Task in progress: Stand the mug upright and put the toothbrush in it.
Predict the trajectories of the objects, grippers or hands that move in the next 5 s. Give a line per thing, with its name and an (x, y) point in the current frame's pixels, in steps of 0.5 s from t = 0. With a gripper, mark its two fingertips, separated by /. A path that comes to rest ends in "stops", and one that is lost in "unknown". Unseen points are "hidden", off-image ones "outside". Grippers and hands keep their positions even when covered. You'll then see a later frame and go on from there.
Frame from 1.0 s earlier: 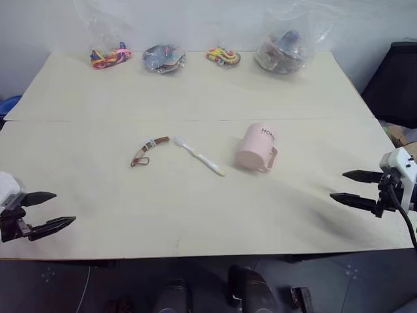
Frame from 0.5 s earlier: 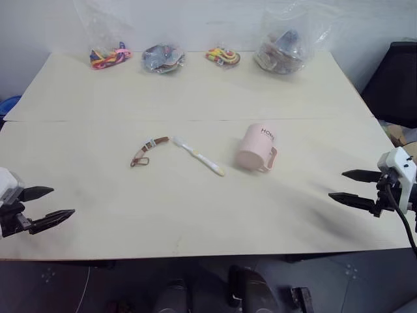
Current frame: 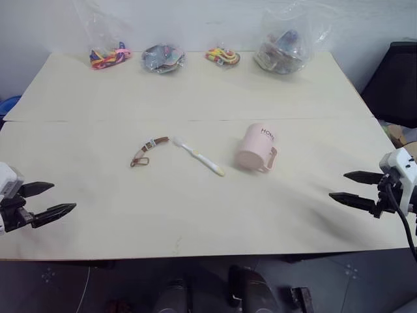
brown strap with metal clip: (147, 149) (147, 149) (149, 148) (152, 149) (111, 155) (57, 169) (32, 179) (25, 185) hidden hidden (21, 189)
pink mug: (257, 148) (257, 148) (259, 148) (260, 148) (259, 148) (261, 149) (258, 149) (252, 146) (251, 147) (248, 153) (203, 125)
left gripper: (55, 185)/(77, 204) (104, 154)/(122, 177) (133, 150)/(152, 163) (145, 152)/(151, 156) (101, 148)/(105, 150) (43, 141)/(49, 144) (79, 121)/(84, 132) (170, 149)/(174, 173) (177, 148)/(179, 173) (175, 149)/(179, 173) (154, 134)/(162, 154)
right gripper: (343, 175)/(328, 194) (312, 153)/(298, 171) (278, 140)/(270, 175) (269, 137)/(262, 175) (265, 139)/(258, 177) (263, 141)/(257, 179) (270, 142)/(262, 164) (267, 151)/(264, 154) (266, 152)/(264, 155) (265, 148)/(263, 151) (227, 107)/(224, 111)

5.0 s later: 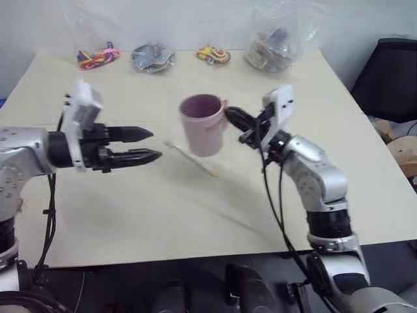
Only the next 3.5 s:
brown strap with metal clip: (21, 189) hidden (15, 194) (12, 196) (7, 202) stops
pink mug: (203, 125) (165, 185) (166, 194) (162, 194) (158, 196) stops
white and yellow toothbrush: (192, 158) (190, 158) (190, 158) (186, 157) (182, 157) (184, 129) (143, 136) (134, 145)
left gripper: (154, 134)/(162, 154) (119, 182)/(124, 203) (121, 168)/(126, 191) (112, 156)/(118, 181) (98, 153)/(106, 177) (100, 154)/(108, 177) (97, 161)/(105, 184) (90, 159)/(96, 182)
right gripper: (227, 107)/(224, 111) (183, 161)/(180, 165) (189, 167)/(184, 181) (205, 137)/(199, 149) (180, 151)/(175, 163) (184, 126)/(179, 132) (146, 136)/(139, 142) (136, 142)/(130, 150)

